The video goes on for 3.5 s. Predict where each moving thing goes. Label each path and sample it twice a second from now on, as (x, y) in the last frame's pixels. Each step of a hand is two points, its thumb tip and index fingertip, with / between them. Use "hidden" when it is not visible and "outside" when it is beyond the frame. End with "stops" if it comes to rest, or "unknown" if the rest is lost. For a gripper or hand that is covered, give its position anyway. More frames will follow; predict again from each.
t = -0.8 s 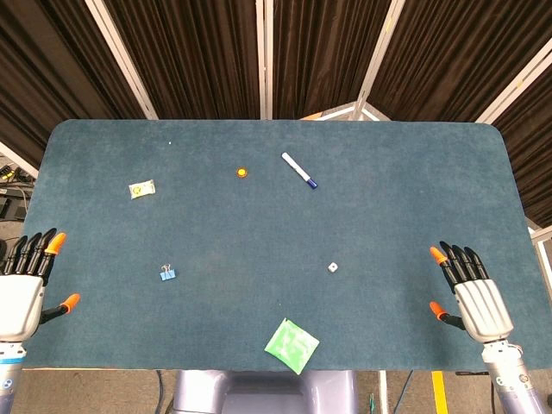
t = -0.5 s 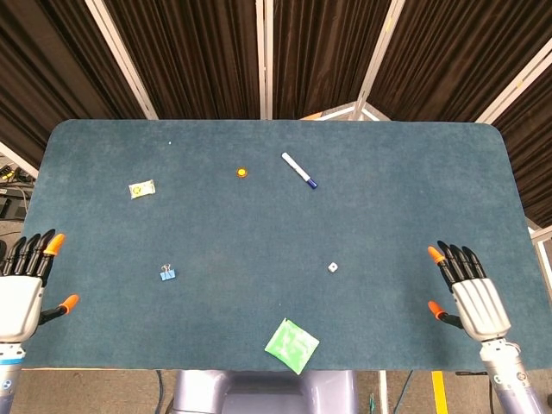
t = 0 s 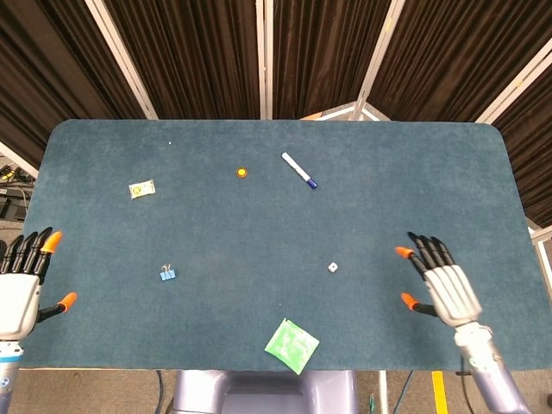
small white die: (333, 267) (333, 267) (333, 267) (333, 267) (333, 267) (331, 267) (337, 251) (325, 235)
right robot hand: (403, 295)/(397, 249) (347, 280)/(335, 248) (332, 278)/(322, 254) (336, 276)/(331, 260) (335, 277)/(330, 261) (331, 273)/(329, 262) (337, 257)/(336, 245) (354, 259)/(343, 226)

